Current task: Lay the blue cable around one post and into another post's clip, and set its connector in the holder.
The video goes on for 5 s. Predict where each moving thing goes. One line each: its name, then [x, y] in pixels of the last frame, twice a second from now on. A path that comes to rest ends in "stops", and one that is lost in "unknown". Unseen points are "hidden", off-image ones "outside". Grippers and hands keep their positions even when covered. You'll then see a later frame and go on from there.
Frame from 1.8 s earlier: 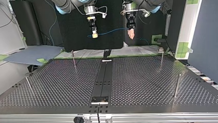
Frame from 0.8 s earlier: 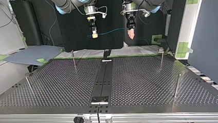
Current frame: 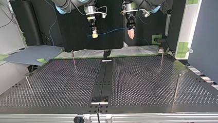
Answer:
blue cable: [119, 29] [119, 27] [120, 26] [120, 25] [120, 27] [121, 29] [123, 37] [127, 46] [137, 53] [149, 61] [158, 69]
robot's left gripper: [131, 33] [132, 33] [132, 32] [133, 25] [132, 26] [133, 31] [137, 38] [145, 47] [160, 61] [187, 72] [200, 86]
robot's right gripper: [95, 36] [96, 36] [96, 35] [96, 35] [97, 35] [97, 40] [95, 49] [93, 56] [94, 62] [106, 63] [112, 68]

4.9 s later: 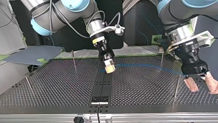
blue cable: [158, 67] [161, 73] [163, 72] [164, 73] [163, 75] [158, 78] [154, 80] [148, 81] [143, 81] [140, 80] [140, 78]
robot's left gripper: [200, 83] [197, 90] [200, 85] [207, 84] [214, 83] [205, 88] [202, 88] [196, 87] [192, 88] [190, 88] [189, 88]
robot's right gripper: [111, 68] [120, 69] [119, 71] [119, 74] [112, 78] [101, 81] [91, 77] [79, 74] [64, 71] [53, 66] [49, 58]

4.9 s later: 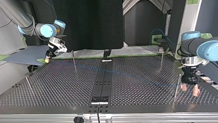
blue cable: [140, 79] [139, 75] [139, 71] [138, 69] [140, 70] stops
robot's left gripper: [189, 88] [188, 88] [188, 88] [187, 88] [187, 88] [187, 88] [186, 88] [187, 87] [186, 85] [186, 83] [188, 81]
robot's right gripper: [49, 60] [49, 49] [48, 39] [48, 36] [50, 51] [57, 50] [56, 48] [53, 47] stops

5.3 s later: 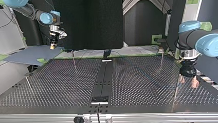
robot's left gripper: [188, 80] [186, 77] [187, 70] [190, 71] [192, 75] [198, 77] [195, 76] [192, 73] [190, 70] [190, 68] [189, 67]

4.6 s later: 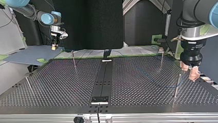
robot's left gripper: [189, 68] [189, 66] [189, 66] [189, 66] [188, 66] [188, 66] [175, 60] [159, 62] [147, 67] [133, 62] [118, 55]

